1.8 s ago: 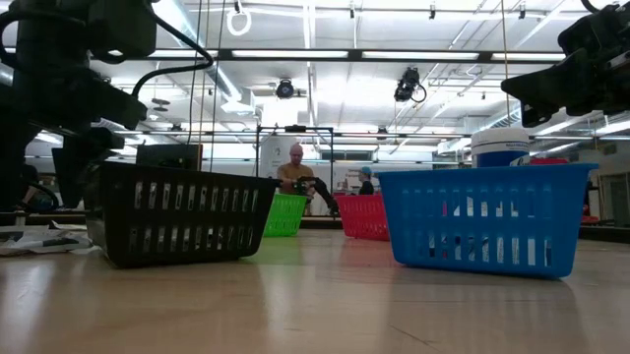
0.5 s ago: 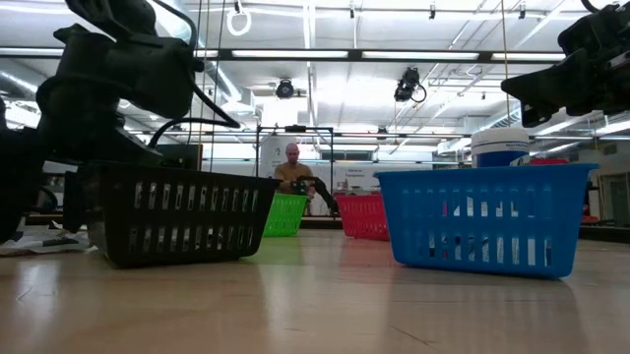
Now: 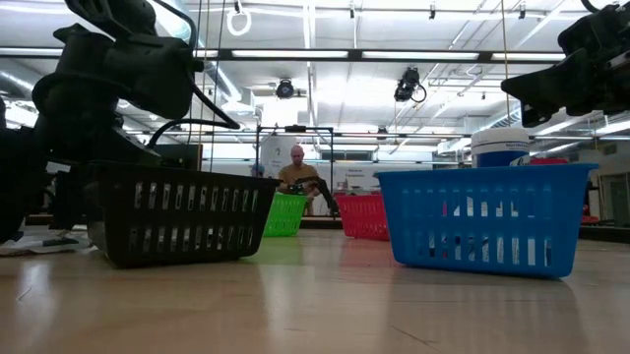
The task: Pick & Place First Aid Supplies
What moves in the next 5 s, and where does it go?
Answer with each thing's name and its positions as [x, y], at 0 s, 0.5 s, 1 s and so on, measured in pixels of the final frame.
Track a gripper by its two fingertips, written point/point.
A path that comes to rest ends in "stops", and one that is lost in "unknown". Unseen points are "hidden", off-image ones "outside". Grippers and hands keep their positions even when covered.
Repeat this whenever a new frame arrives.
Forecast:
robot's left gripper: [55, 241]/outside [46, 242]/[8, 245] [43, 242]/[10, 245] [58, 232]/[27, 233] [45, 219]/[11, 219] [83, 201]/[35, 197] [77, 217]/[12, 216] [68, 233]/[2, 237] [62, 239]/[6, 244] [52, 241]/[25, 243] [55, 239]/[29, 242]

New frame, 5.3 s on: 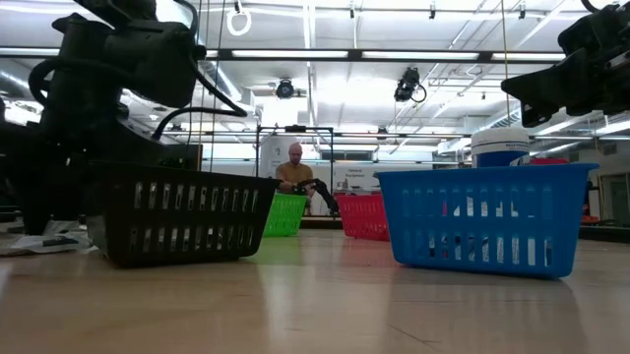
small white first aid packet: [52, 236] [67, 193] [127, 140] [153, 124] [165, 148] [163, 148] hidden hidden hidden hidden hidden
robot's left gripper: [60, 234]/[34, 236] [80, 194]/[57, 192] [151, 149]/[133, 141] [178, 133]/[159, 122] [188, 157]/[170, 149] [189, 158]/[166, 148] [171, 149]/[135, 131] [115, 118]/[67, 91] outside outside [2, 181]/outside

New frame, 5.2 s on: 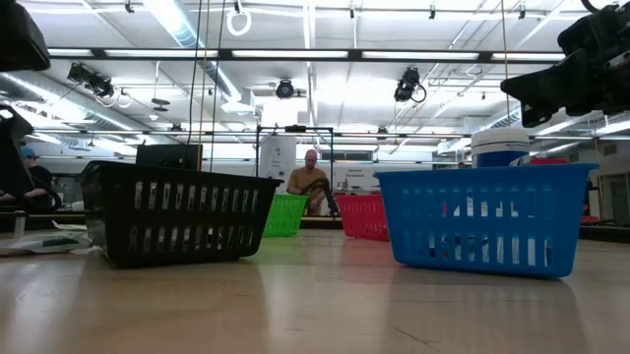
white packet with green label: [45, 243] [45, 243] [47, 243] [52, 243] [56, 242] [57, 242] [54, 241] [49, 240] [20, 242] [12, 243] [12, 244]
robot's left gripper: [22, 190]/outside [34, 225]/outside [47, 238]/[9, 238] [41, 248]/[18, 250] [29, 252]/[17, 252] [25, 253]/[13, 254] [24, 254]/[12, 254] [10, 257]/outside outside outside outside

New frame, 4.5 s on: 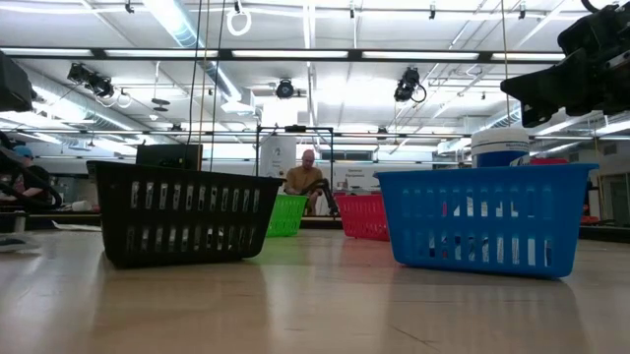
robot's left gripper: outside outside outside outside outside outside outside outside [3, 245]/outside outside outside

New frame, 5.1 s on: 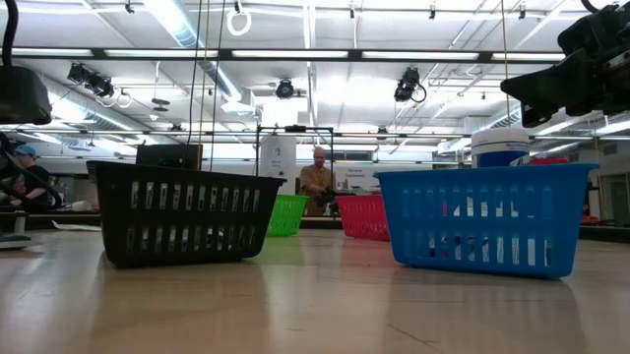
white packet with green label: [13, 241] [11, 206] [63, 143] hidden hidden hidden hidden hidden hidden hidden hidden
robot's left gripper: outside outside [43, 119]/[43, 119] [132, 91]/[132, 90] [160, 54]/[159, 53] [161, 68]/[149, 62] [197, 78]/[167, 55] [203, 97]/[188, 85] [198, 87]/[189, 75] [198, 95]/[198, 89] [190, 114]/[202, 105]

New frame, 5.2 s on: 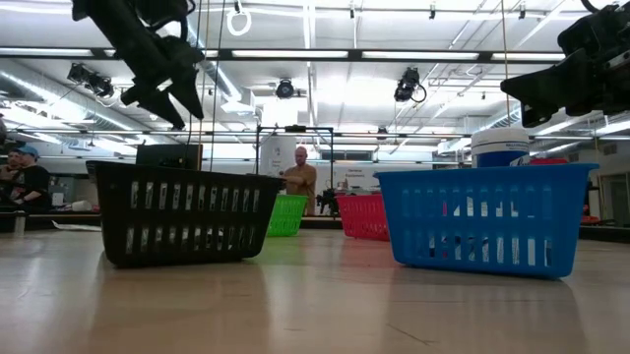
robot's left gripper: [186, 125]/[203, 116] [185, 145]/[194, 136] [182, 144]/[171, 140] [159, 171]/[138, 168] [136, 184]/[115, 178] [105, 201]/[81, 196] [94, 218]/[68, 215] [90, 226]/[62, 226] [91, 231]/[67, 232] [84, 231]/[74, 232] [92, 229]/[82, 230]

